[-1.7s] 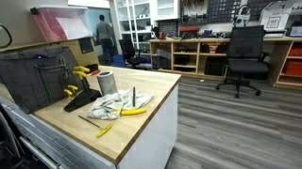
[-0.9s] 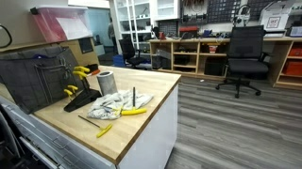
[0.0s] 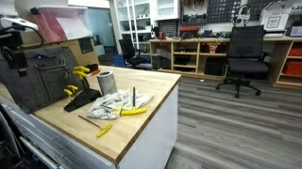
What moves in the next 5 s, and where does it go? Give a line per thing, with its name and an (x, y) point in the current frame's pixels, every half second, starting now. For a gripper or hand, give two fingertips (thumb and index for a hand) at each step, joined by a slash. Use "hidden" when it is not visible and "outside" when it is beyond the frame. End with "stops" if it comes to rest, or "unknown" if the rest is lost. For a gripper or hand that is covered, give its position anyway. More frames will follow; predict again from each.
gripper: (24, 75)/(14, 69) (54, 80)/(52, 73) (63, 93)/(70, 85) (76, 108)/(88, 99) (83, 121)/(98, 111) (83, 135)/(100, 123) (85, 137)/(102, 125) (92, 132)/(99, 127) (96, 120)/(96, 120) (91, 125)/(100, 118) (87, 129)/(102, 117)

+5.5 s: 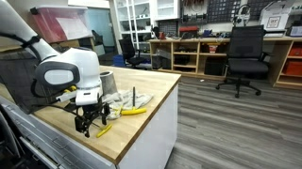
gripper: (88, 136)/(104, 124) (97, 132)/(104, 127) (103, 125)/(103, 125) (100, 113)/(103, 111) (85, 124)/(97, 115) (83, 129)/(99, 118) (89, 130)/(104, 119) (94, 129)/(108, 119) (96, 131)/(108, 120) (100, 131)/(106, 126) (100, 132)/(102, 130)

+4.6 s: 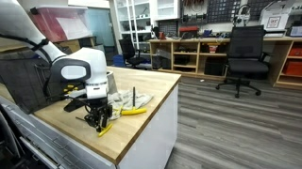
small yellow T-handle hex key: (98, 126) (97, 125) (98, 114) (104, 79) (99, 44) (102, 32) (107, 28) (109, 38) (113, 47) (116, 53) (112, 62)
gripper: (100, 132)/(105, 128) (100, 131)/(102, 130) (103, 120)/(105, 119) (107, 81)/(109, 80) (106, 39)/(107, 39) (107, 19)/(107, 19) (112, 18)/(112, 19) (112, 31)/(112, 31) (115, 39)/(115, 40) (120, 47)/(120, 47) (114, 57)/(114, 57)

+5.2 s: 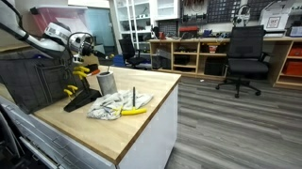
small yellow T-handle hex key: (109, 67) (107, 69) (104, 73) (105, 74) (107, 74) stops
passer-by's hand: outside outside outside outside outside outside (117, 58)/(116, 60) (152, 61)/(150, 63) (211, 60)/(209, 62) (229, 68)/(227, 69) outside
gripper: (111, 60)/(111, 60) (107, 63)/(107, 63) (102, 68)/(102, 68) (101, 70)/(101, 70) (98, 74)/(100, 73) (92, 73)/(96, 70) (83, 64)/(87, 60) (76, 51)/(82, 45) (76, 50)/(82, 43) (67, 47)/(71, 39) (56, 39)/(55, 33)

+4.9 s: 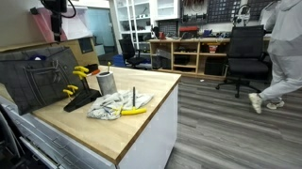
gripper: (59, 41)/(59, 35) (54, 37)/(49, 33) (67, 37)/(56, 34) (69, 40)/(59, 37) (77, 50)/(65, 47) (91, 55)/(75, 53) (99, 56)/(82, 55) (101, 58)/(84, 56) (107, 57)/(92, 57) (108, 63)/(93, 63) (109, 59)/(94, 59)

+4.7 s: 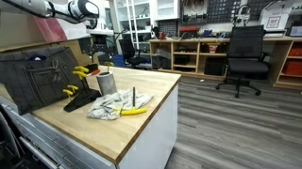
gripper: (109, 63)/(94, 63) (109, 57)/(95, 58) (110, 62)/(96, 62) (111, 62)/(98, 62) (111, 63)/(98, 64) (112, 67)/(99, 67) (109, 69)/(102, 69) (109, 68)/(107, 68) (113, 66)/(103, 67) (111, 64)/(98, 65) (109, 64)/(96, 65)

